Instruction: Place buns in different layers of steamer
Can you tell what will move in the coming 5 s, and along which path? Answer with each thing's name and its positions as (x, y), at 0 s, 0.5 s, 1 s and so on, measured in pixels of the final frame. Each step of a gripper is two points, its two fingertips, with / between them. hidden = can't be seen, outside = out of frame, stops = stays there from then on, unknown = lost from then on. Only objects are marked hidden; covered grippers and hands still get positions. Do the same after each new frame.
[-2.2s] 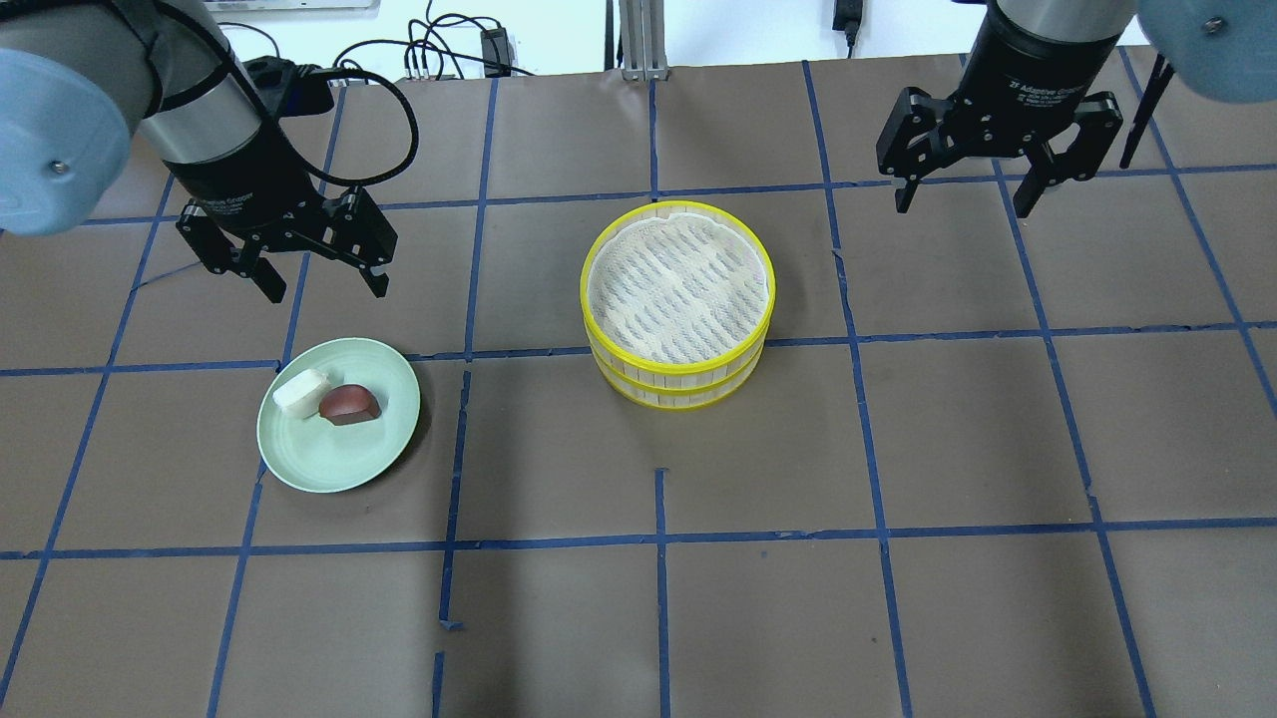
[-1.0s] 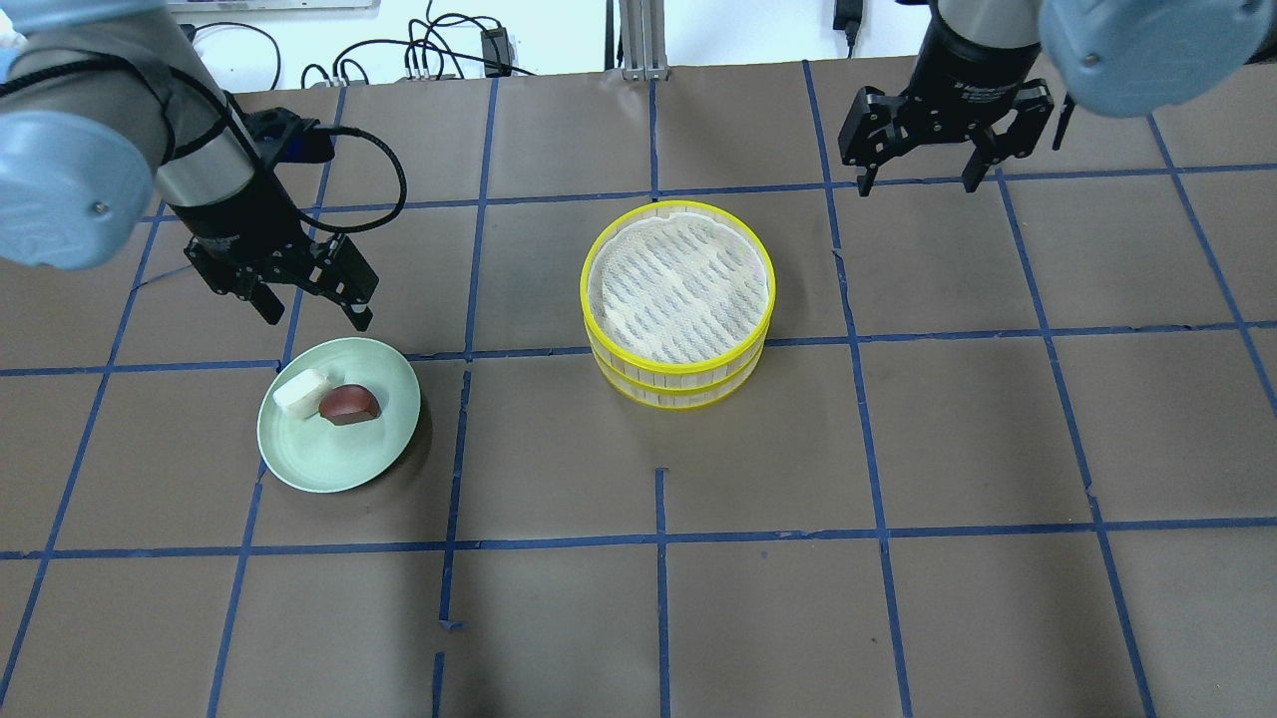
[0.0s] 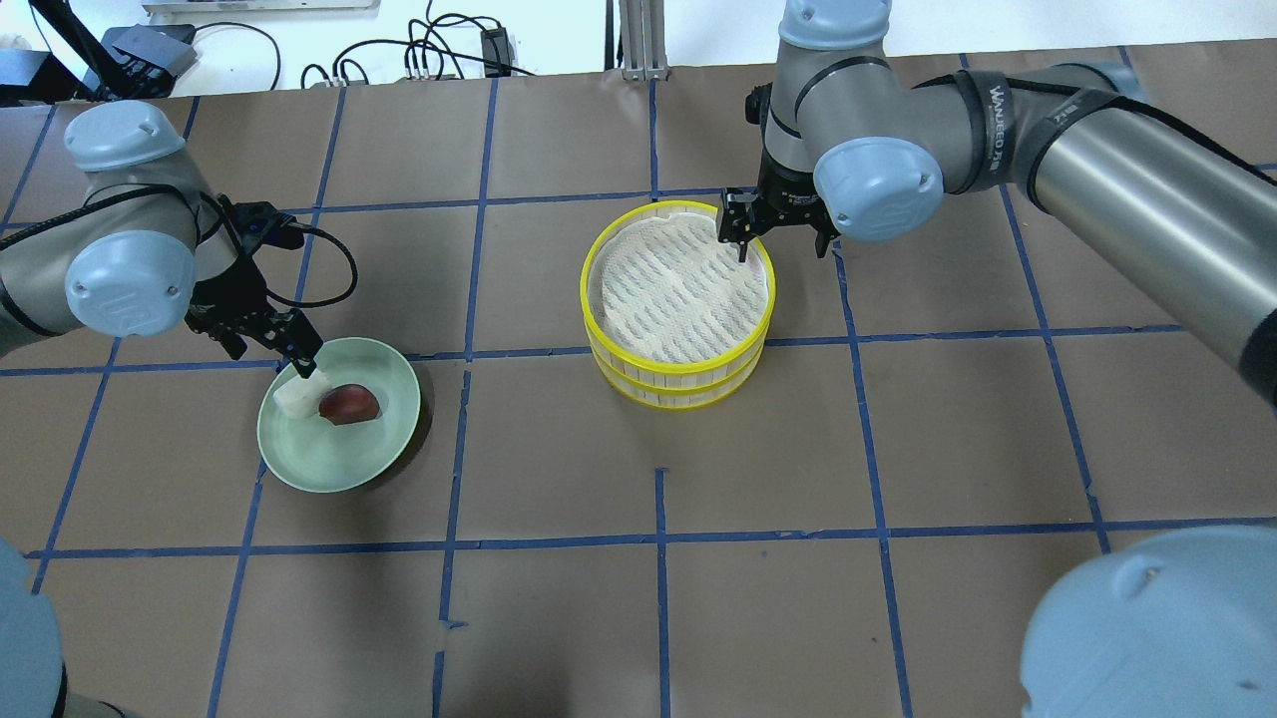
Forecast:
yellow steamer layer with white liner: (676, 295) (673, 282) (694, 263) (837, 231) (871, 229) (890, 229) (890, 229) (890, 229) (877, 224) (850, 214) (788, 217)
yellow steamer layer with white liner: (676, 323) (662, 308) (652, 297) stops
white bun: (301, 393) (299, 395) (296, 397) (297, 399) (332, 337) (407, 280) (574, 257) (615, 272) (633, 280) stops
robot's left gripper: (245, 359)/(309, 375) (255, 373)/(316, 389) (263, 383)/(319, 397) (285, 393)/(306, 399) (286, 344)/(290, 345) (406, 267)/(410, 267) (578, 247)/(581, 246) (618, 257)/(642, 253) (586, 260)/(659, 254) (447, 303)/(517, 321) (334, 373)/(403, 397)
robot's right gripper: (743, 257)/(815, 254) (752, 273)/(772, 274) (783, 260)/(791, 260) (937, 215)/(946, 215) (986, 209)/(995, 208) (987, 210)/(995, 209) (986, 211)/(995, 210) (986, 212)/(995, 211) (985, 211)/(994, 211) (958, 206)/(967, 206) (861, 217)/(869, 218)

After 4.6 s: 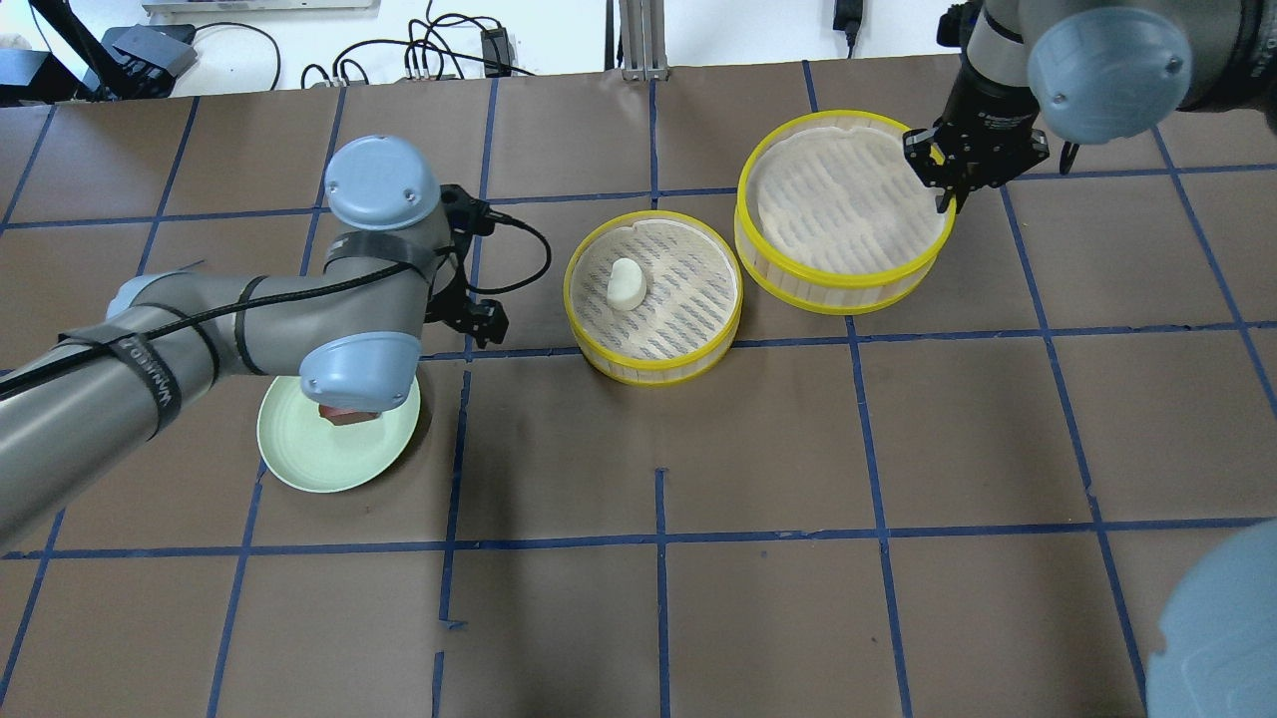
yellow steamer layer with white liner: (844, 211) (774, 219) (697, 234) (651, 251) (649, 268) (652, 274) stops
brown bun: (349, 405) (349, 405) (349, 405) hidden (363, 399) hidden hidden (419, 302) (500, 251) hidden (617, 237)
robot's left gripper: (414, 320)/(485, 340) (323, 388)/(392, 411) (296, 414)/(362, 435) (317, 416)/(372, 432) (347, 421)/(356, 424) (386, 419)/(391, 420) (390, 395)/(395, 397) (392, 327)/(398, 328) (481, 283)/(486, 283) (603, 258)/(609, 257) (606, 257)/(648, 250)
robot's right gripper: (941, 206)/(950, 206) (840, 223)/(849, 224) (761, 252)/(769, 253) (738, 264)/(746, 265) (739, 274)/(747, 275) (745, 282)/(752, 283) (739, 288)/(762, 290) (740, 240)/(817, 248) (846, 167)/(948, 172) (884, 193)/(996, 192) (887, 195)/(996, 193)

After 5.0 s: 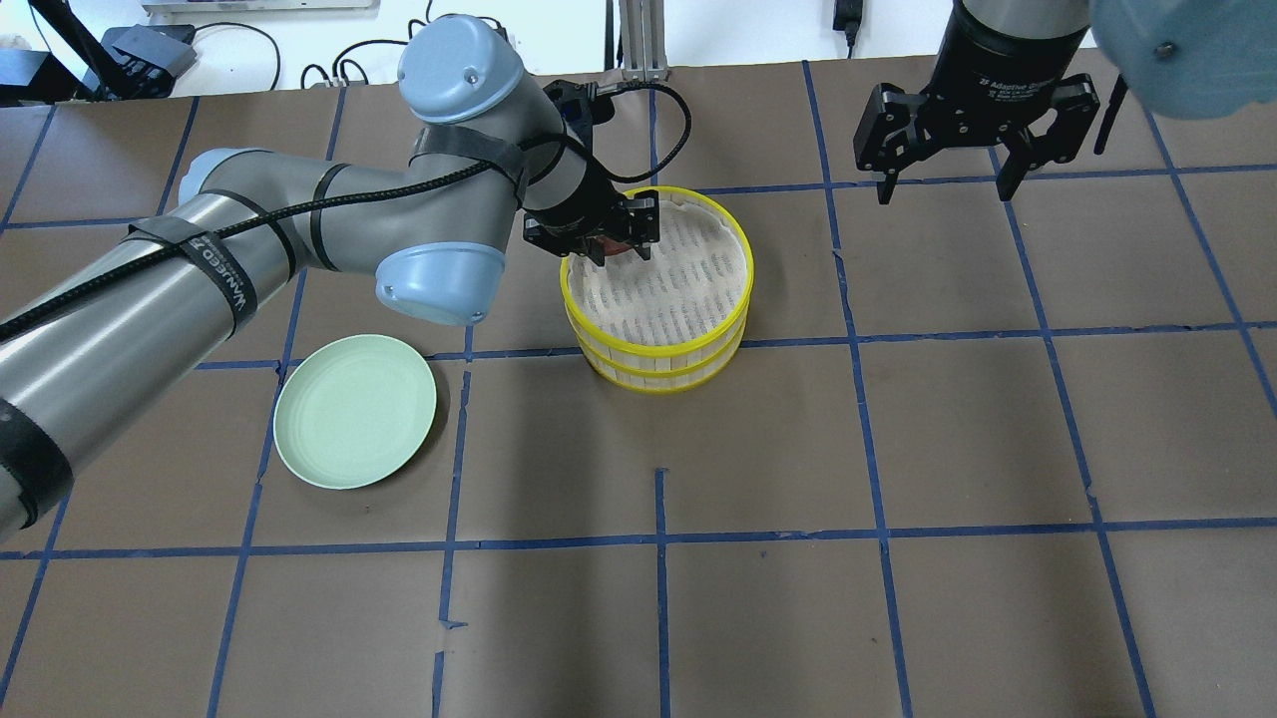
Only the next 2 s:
robot's left gripper: (604, 256)/(649, 249) (547, 219)/(627, 212) (432, 219)/(523, 216) (371, 247)/(469, 245) (338, 273)/(432, 276)

